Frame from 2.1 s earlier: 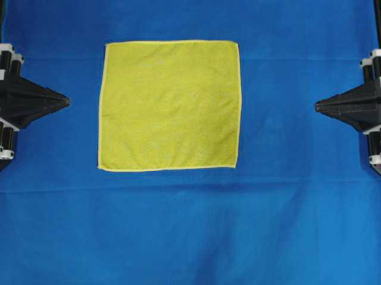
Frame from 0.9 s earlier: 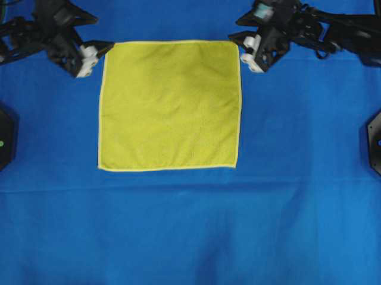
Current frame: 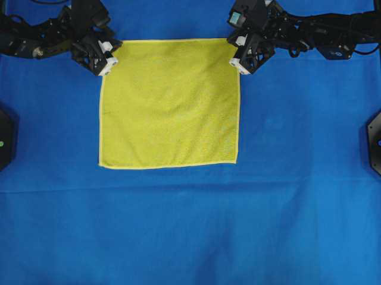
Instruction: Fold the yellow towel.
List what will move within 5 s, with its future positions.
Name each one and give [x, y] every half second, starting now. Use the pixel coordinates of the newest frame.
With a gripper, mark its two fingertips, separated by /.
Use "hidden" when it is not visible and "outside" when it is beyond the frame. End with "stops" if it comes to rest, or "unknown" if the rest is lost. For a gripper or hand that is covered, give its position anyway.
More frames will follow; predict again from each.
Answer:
yellow towel: [170, 103] [170, 100] [170, 102] [169, 123] [168, 131] [169, 131] [169, 132] [169, 132] [170, 130] [170, 128] [170, 122]
robot's left gripper: [114, 32]/[124, 45] [123, 29]/[126, 33] [116, 37]/[118, 41] [107, 107]/[108, 111] [109, 132]/[109, 136] [109, 135]/[110, 159] [104, 110]/[106, 134] [109, 93]/[114, 115] [109, 94]/[113, 109] [111, 103]/[112, 107] [106, 99]/[106, 104]
robot's right gripper: [228, 44]/[234, 35] [230, 38]/[235, 29] [232, 43]/[237, 34] [233, 106]/[236, 95] [231, 127]/[233, 117] [227, 156]/[232, 125] [229, 126]/[237, 94] [229, 114]/[241, 85] [230, 109]/[240, 86] [231, 110]/[235, 100] [238, 97]/[242, 87]

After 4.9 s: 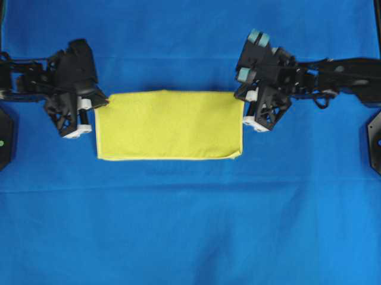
yellow towel: [170, 125] [173, 111] [187, 100] [208, 96] [240, 103] [264, 107] [236, 116] [230, 118] [224, 120] [219, 121] [215, 122]
robot's left gripper: [107, 100]/[108, 105] [103, 105]/[103, 110] [129, 138]/[129, 144] [202, 162]/[201, 169] [255, 171]/[254, 177] [287, 179]/[286, 185] [221, 177]/[221, 183] [215, 179]/[214, 184] [211, 161]/[207, 201] [168, 151]/[161, 191] [118, 98]/[115, 140]
robot's right gripper: [235, 101]/[239, 92] [240, 97]/[244, 86] [235, 46]/[241, 37] [202, 11]/[208, 1] [236, 17]/[243, 7] [268, 28]/[274, 19] [213, 38]/[218, 29] [204, 44]/[209, 34] [202, 49]/[216, 20] [224, 63]/[238, 31] [274, 86]/[284, 51]

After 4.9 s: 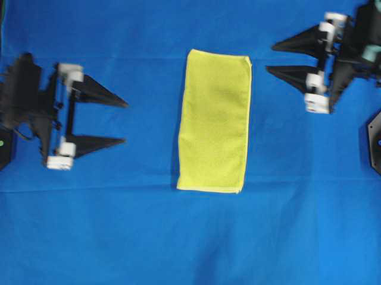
yellow towel: [215, 122] [215, 122] [215, 122] [215, 122] [215, 121] [215, 120] [215, 109] [215, 100] [215, 114] [214, 130] [213, 132]
robot's left gripper: [126, 103]/[122, 145] [116, 93]/[115, 134] [127, 83]/[129, 122] [179, 42]/[190, 74] [190, 36]/[202, 62] [195, 53]/[197, 58] [195, 38]/[197, 42] [194, 29]/[196, 34] [191, 86]/[191, 91] [185, 145]/[185, 151] [186, 153]/[185, 158]
robot's right gripper: [265, 80]/[276, 44] [278, 90]/[287, 55] [274, 76]/[287, 45] [246, 64]/[261, 37] [237, 70]/[252, 45] [239, 63]/[244, 54] [242, 49]/[248, 40] [245, 36]/[251, 26] [250, 83]/[255, 71] [243, 132]/[247, 121] [240, 143]/[243, 132]

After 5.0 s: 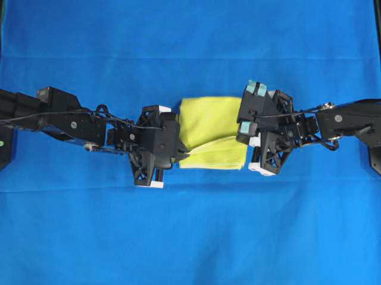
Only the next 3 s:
robot's left gripper: [186, 153]/[185, 158] [185, 145]/[181, 173] [165, 152]/[159, 178] [102, 131]/[94, 162] [51, 119]/[44, 149] [49, 117]/[42, 148] [49, 114]/[43, 145]
robot's right gripper: [240, 143]/[243, 132] [237, 165]/[243, 132] [248, 171]/[252, 135] [299, 137]/[301, 95] [327, 135]/[328, 96] stops

